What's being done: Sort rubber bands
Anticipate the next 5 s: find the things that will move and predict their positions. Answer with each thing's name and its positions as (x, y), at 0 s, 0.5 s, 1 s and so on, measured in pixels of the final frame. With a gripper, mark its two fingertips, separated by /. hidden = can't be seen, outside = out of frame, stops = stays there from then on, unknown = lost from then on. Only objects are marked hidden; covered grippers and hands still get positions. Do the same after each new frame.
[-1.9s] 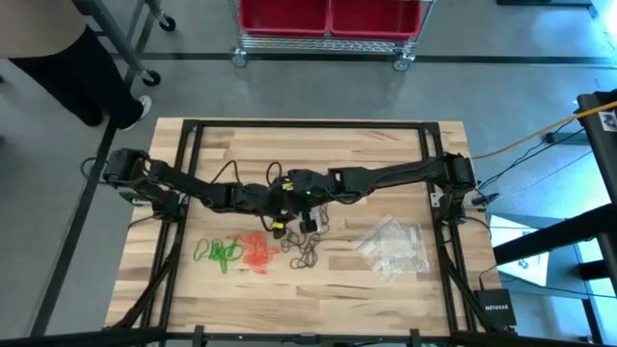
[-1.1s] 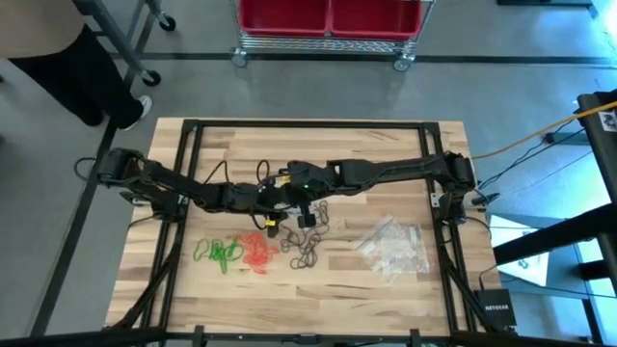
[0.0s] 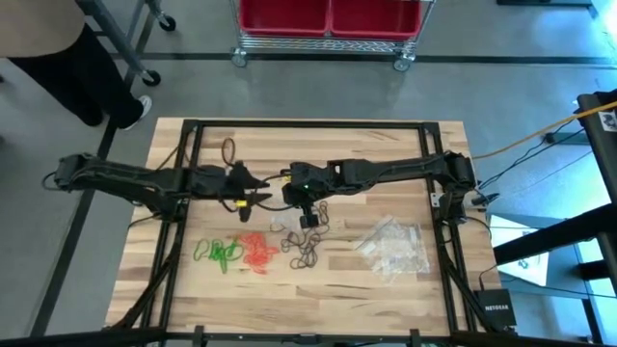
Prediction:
clear plastic bag: (288, 218) (288, 218) (288, 218) (288, 218) (286, 214) (284, 211) (286, 217) (286, 217) (286, 217) (282, 207) (277, 196)
robot's left gripper: (270, 186)/(272, 195) (275, 195)/(278, 200) (275, 193)/(278, 198) (278, 198)/(281, 203) (283, 201)/(283, 202) (264, 177)/(264, 177) (265, 184)/(267, 186) (273, 196)/(277, 203) (275, 202)/(279, 208) (268, 188)/(268, 188) (266, 180)/(266, 181)

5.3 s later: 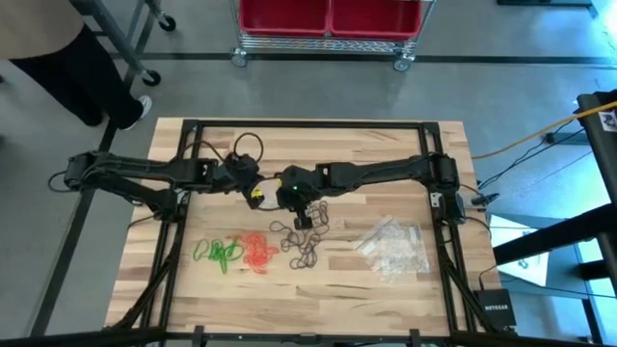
robot's right gripper: (283, 209)/(283, 209) (283, 208)/(283, 208) (279, 207)/(279, 207) (278, 205)/(278, 205) (277, 207)/(277, 207) (277, 210)/(277, 210) (275, 209)/(276, 202) (270, 195)/(270, 186) (306, 213)/(305, 204) (326, 213)/(326, 205) (325, 207)/(325, 206)

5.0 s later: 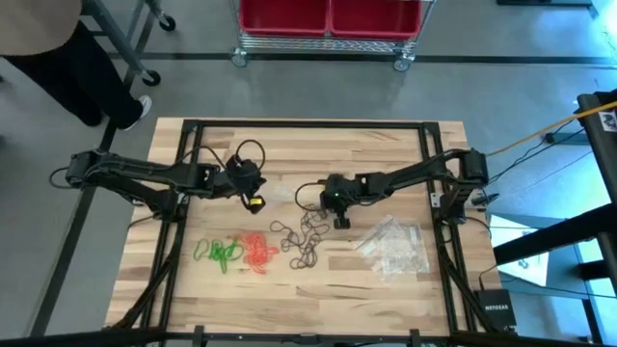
black rubber band: (318, 211) (307, 194) (282, 180) (274, 179) (273, 181) (272, 185) (271, 188) (272, 190) stops
robot's right gripper: (325, 207)/(325, 206) (306, 188)/(306, 188) (280, 168)/(280, 168) (267, 166)/(267, 166) (270, 171)/(270, 171) (270, 187)/(270, 187) (269, 184)/(269, 183) (269, 188)/(269, 176) (299, 192)/(298, 181) (323, 211)/(324, 202) (321, 214)/(322, 206)

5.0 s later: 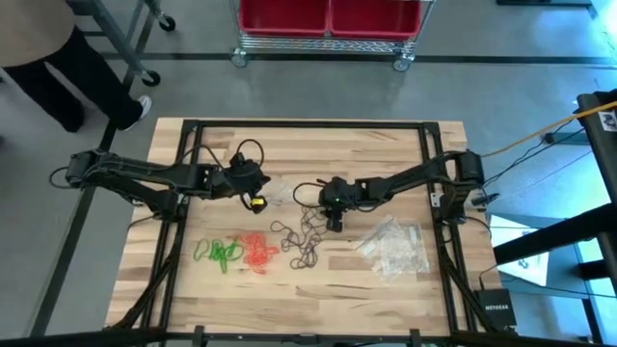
black rubber band: (312, 213) (314, 211) (315, 192) (297, 179) (285, 181) (274, 183) (277, 181) (281, 185) (276, 180) (280, 176) (279, 183)
robot's right gripper: (321, 214)/(322, 206) (326, 206)/(326, 206) (315, 181)/(315, 181) (297, 162)/(297, 162) (273, 168)/(273, 168) (270, 167)/(270, 167) (275, 166)/(275, 166) (280, 173)/(280, 173) (271, 166)/(271, 166) stops

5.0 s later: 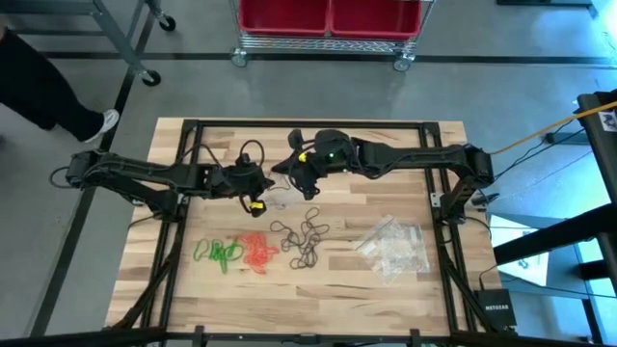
black rubber band: (279, 183) (277, 192) (275, 194) (275, 196) (275, 198) stops
black rubber band: (316, 221) (316, 221) (316, 221) (316, 221) (316, 221) (316, 221) (316, 221) (316, 220) (296, 200) (280, 184) (276, 187)
robot's right gripper: (272, 169)/(272, 169) (273, 174)/(273, 174) (278, 181)/(278, 180) (287, 185)/(285, 172) (318, 192)/(317, 180) (324, 216)/(323, 206) (311, 221)/(310, 212) (316, 215)/(316, 214) (303, 187)/(303, 187) (282, 167)/(282, 167) (277, 173)/(277, 173)

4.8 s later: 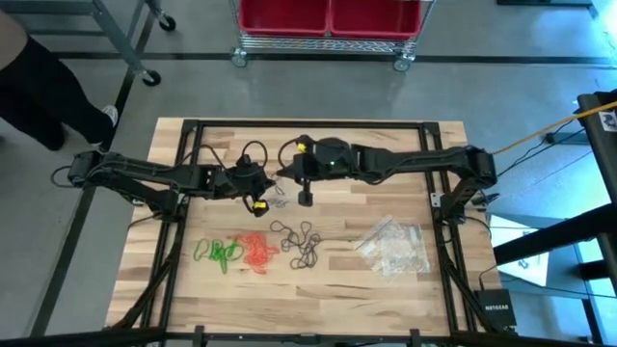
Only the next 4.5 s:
robot's right gripper: (277, 173)/(277, 173) (275, 177)/(275, 177) (278, 180)/(278, 180) (276, 170)/(276, 170) (282, 154)/(282, 154) (277, 168)/(277, 168) (274, 178)/(275, 170) (302, 185)/(301, 173) (310, 228)/(307, 218) (307, 233)/(305, 227)

